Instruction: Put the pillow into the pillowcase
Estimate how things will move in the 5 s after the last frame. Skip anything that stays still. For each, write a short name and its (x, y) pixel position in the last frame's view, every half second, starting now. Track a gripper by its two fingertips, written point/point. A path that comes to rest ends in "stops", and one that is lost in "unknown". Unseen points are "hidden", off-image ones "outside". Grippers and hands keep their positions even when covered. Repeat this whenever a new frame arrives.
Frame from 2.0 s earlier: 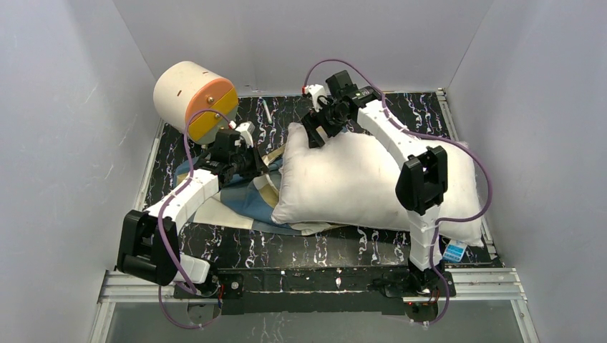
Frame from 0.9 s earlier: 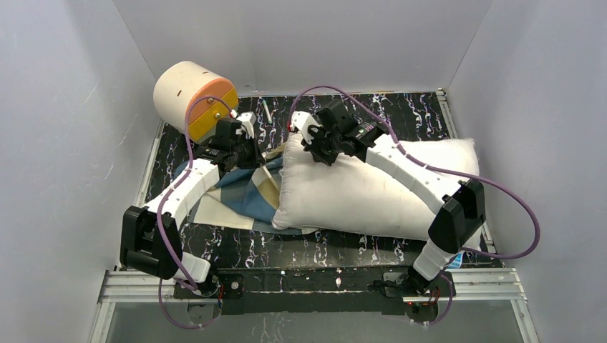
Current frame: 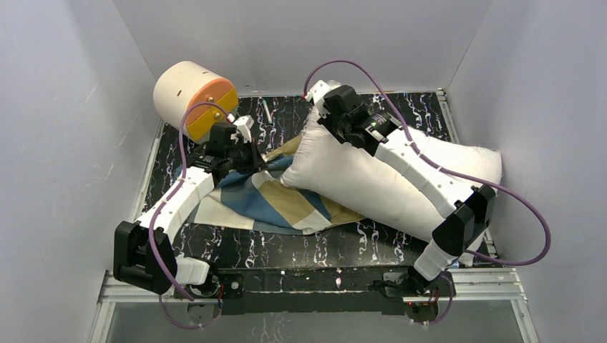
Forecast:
white pillow: (391, 180) (391, 178) (386, 177) (376, 183) (375, 184) (375, 180) (376, 177) (379, 181) (386, 197) stops
blue, tan and cream pillowcase: (266, 191) (266, 191) (263, 194) (260, 200) (259, 201) (261, 202) (264, 203) (264, 207) (265, 228) (266, 231) (265, 223)
robot's left gripper: (264, 166)/(266, 166) (270, 168)/(271, 168) (268, 168)/(269, 169) (269, 162)/(271, 162) (269, 166)/(270, 166) (268, 160)/(270, 160) (269, 162)/(270, 162) (266, 164)/(268, 164) (248, 181)/(262, 180) (256, 194)/(273, 190) (277, 172)/(278, 171)
robot's right gripper: (341, 126)/(341, 126) (337, 127)/(337, 127) (327, 133)/(327, 133) (317, 153)/(317, 153) (303, 178)/(303, 178) (295, 152)/(310, 142) (291, 118)/(309, 109) (300, 148)/(300, 148) (309, 168)/(309, 168) stops

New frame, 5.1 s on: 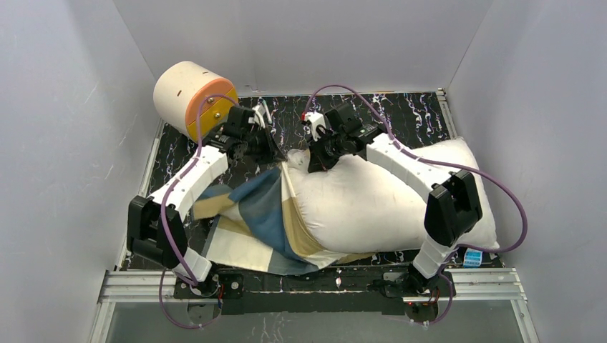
white pillow: (387, 201) (384, 212) (377, 211) (371, 211) (365, 214) stops
blue, tan and cream pillowcase: (265, 221) (258, 216) (254, 205) (251, 196) (249, 213) (249, 216) (248, 214) (248, 212) stops
robot's left gripper: (280, 158)/(282, 158) (278, 154)/(279, 154) (289, 140)/(290, 140) (287, 129)/(288, 128) (256, 131)/(269, 130) (259, 163)/(276, 165) (270, 154)/(272, 154) (283, 151)/(285, 151) stops
robot's right gripper: (310, 171)/(310, 171) (306, 178)/(306, 178) (300, 173)/(300, 173) (296, 166)/(296, 166) (290, 177)/(290, 177) (290, 177)/(290, 177) (291, 178)/(291, 178) (289, 178)/(289, 178) (293, 177)/(293, 177) (292, 174)/(302, 167) (289, 168)/(298, 158)

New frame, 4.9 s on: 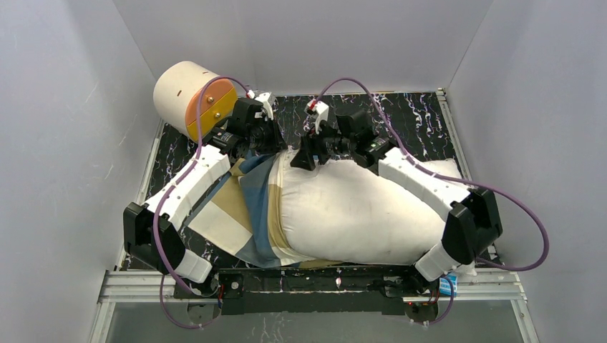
robot's left gripper: (284, 147)/(286, 147) (283, 147)/(285, 147) (287, 139)/(289, 138) (289, 136)/(290, 135) (290, 137)/(294, 135) (270, 151)/(281, 151) (271, 165)/(279, 167) (277, 150)/(279, 151) (269, 156)/(272, 156) (270, 138)/(281, 140) (270, 156)/(278, 158)
robot's right gripper: (291, 163)/(301, 153) (289, 171)/(289, 171) (286, 173)/(286, 173) (288, 177)/(288, 177) (285, 162)/(285, 162) stops

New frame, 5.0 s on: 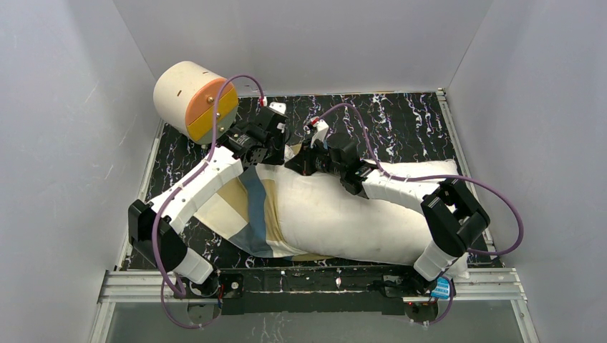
blue, tan and cream pillowcase: (247, 202) (248, 202) (248, 201) (249, 201) (250, 200) (251, 199) (252, 198) (253, 197) (254, 196) stops
robot's left gripper: (269, 155)/(277, 158) (266, 154)/(274, 156) (286, 141)/(288, 142) (298, 147)/(300, 147) (288, 124)/(299, 125) (268, 183)/(278, 184) (278, 188)/(279, 188) (279, 180)/(284, 181) (275, 193)/(279, 193) (296, 176)/(298, 176) (289, 182)/(295, 182)
robot's right gripper: (286, 164)/(286, 164) (286, 164)/(286, 164) (285, 165)/(285, 165) (287, 163)/(287, 163) (302, 160)/(314, 157) (307, 202)/(321, 185) (305, 196)/(307, 193) (304, 189)/(304, 189) (304, 188)/(304, 188) (300, 185)/(300, 185) (299, 186)/(303, 183)

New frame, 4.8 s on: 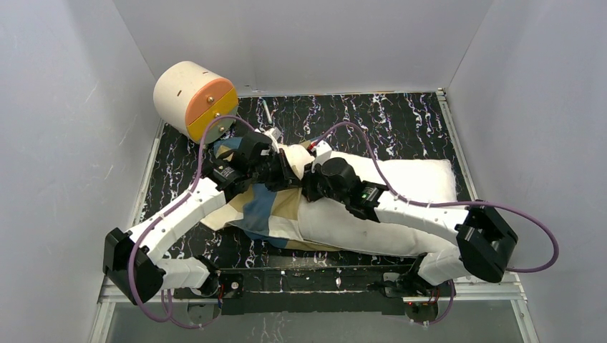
white pillow: (358, 202) (358, 202) (357, 202) (355, 205) (355, 208) (355, 208) (350, 208) stops
blue, tan and cream pillowcase: (259, 195) (256, 196) (253, 195) (252, 197) (252, 198) (253, 193) (251, 197) stops
robot's left gripper: (299, 185)/(301, 185) (275, 158)/(293, 160) (274, 140)/(290, 142) (263, 146)/(279, 147) (280, 154)/(285, 154) (299, 136)/(301, 136) (301, 138)/(303, 137) (275, 120)/(284, 120) (281, 147)/(290, 149) (278, 159)/(284, 160) (298, 148)/(299, 148)
robot's right gripper: (297, 185)/(297, 185) (309, 171)/(327, 162) (310, 144)/(326, 138) (308, 163)/(308, 163) (308, 165)/(308, 165) (309, 162)/(309, 162) (305, 167)/(305, 167) stops

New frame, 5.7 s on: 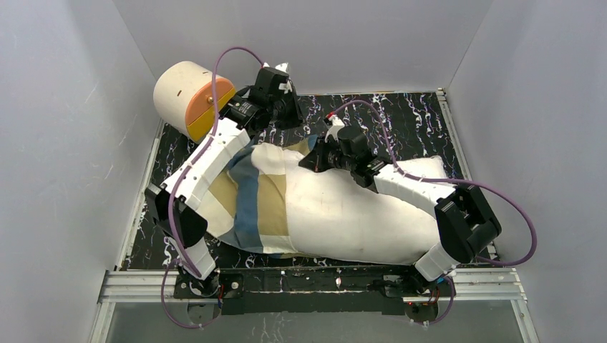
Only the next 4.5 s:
white pillow: (345, 208) (345, 208) (345, 208) (345, 208) (348, 206) (351, 201) (348, 196) (346, 194) (344, 193) (340, 192)
blue, tan and cream pillowcase: (247, 199) (246, 201) (246, 200) (248, 195) (254, 191) (262, 186) (262, 184) (264, 181) stops
robot's left gripper: (303, 123)/(304, 123) (290, 127)/(295, 128) (273, 162)/(279, 163) (293, 136)/(295, 136) (314, 150)/(316, 150) (321, 144)/(331, 145) (277, 172)/(295, 175) (288, 189)/(290, 189) (293, 180)/(295, 180) (309, 167)/(320, 169)
robot's right gripper: (300, 163)/(300, 163) (298, 165)/(298, 165) (298, 165)/(298, 165) (299, 163)/(299, 163) (301, 156)/(301, 156) (319, 150)/(331, 152) (318, 183)/(335, 170) (310, 199)/(319, 187) (302, 176)/(302, 176) (306, 165)/(306, 165)

